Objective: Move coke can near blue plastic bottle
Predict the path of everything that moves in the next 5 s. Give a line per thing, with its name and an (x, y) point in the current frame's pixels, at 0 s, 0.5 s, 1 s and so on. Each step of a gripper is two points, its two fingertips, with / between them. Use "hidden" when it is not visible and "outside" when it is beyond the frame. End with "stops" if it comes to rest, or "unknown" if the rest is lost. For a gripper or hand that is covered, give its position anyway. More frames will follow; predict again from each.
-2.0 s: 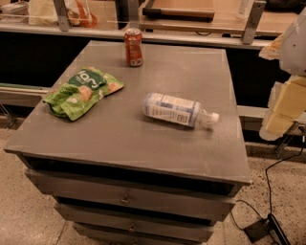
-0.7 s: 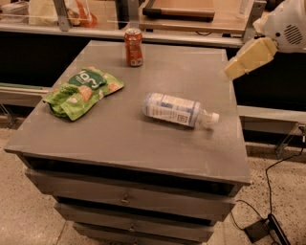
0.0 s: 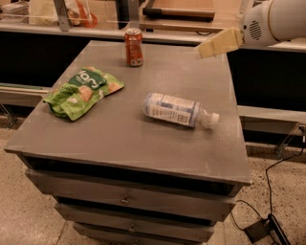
robot gripper with yellow fingers: (197, 54)/(210, 39) (186, 46)/(197, 35) (184, 46)/(196, 35) (172, 50)/(184, 40) (159, 55)/(172, 44) (154, 59)/(166, 48) (150, 57)/(161, 47) (142, 55)/(153, 45) (134, 54)/(145, 43) (126, 53)/(137, 42) (118, 53)/(129, 42)

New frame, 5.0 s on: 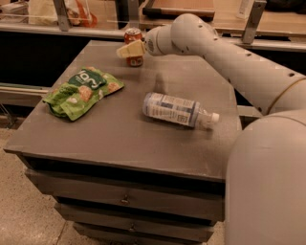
red coke can: (134, 47) (134, 47) (138, 46) (145, 44) (151, 42) (168, 38) (188, 36) (196, 42) (200, 48) (196, 58) (192, 68)
robot gripper with yellow fingers: (118, 53)/(129, 42) (117, 52)/(127, 41) (123, 49)/(132, 40) (132, 46)/(140, 39) (142, 43)/(147, 37) (158, 39)/(164, 34) (178, 37)/(183, 32) (185, 42)/(190, 37) (188, 47)/(194, 42) (184, 58)/(189, 52) (180, 69)/(185, 62)

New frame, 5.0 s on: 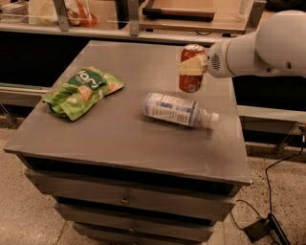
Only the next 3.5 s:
red coke can: (192, 68) (187, 76) (186, 82) (186, 84) (187, 85) stops
robot gripper with yellow fingers: (180, 69)/(185, 62) (174, 76)/(180, 69) (174, 83)/(179, 76) (169, 87)/(178, 75) (165, 90)/(178, 75) (164, 91)/(179, 74) (169, 87)/(183, 73) (179, 80)/(190, 70)

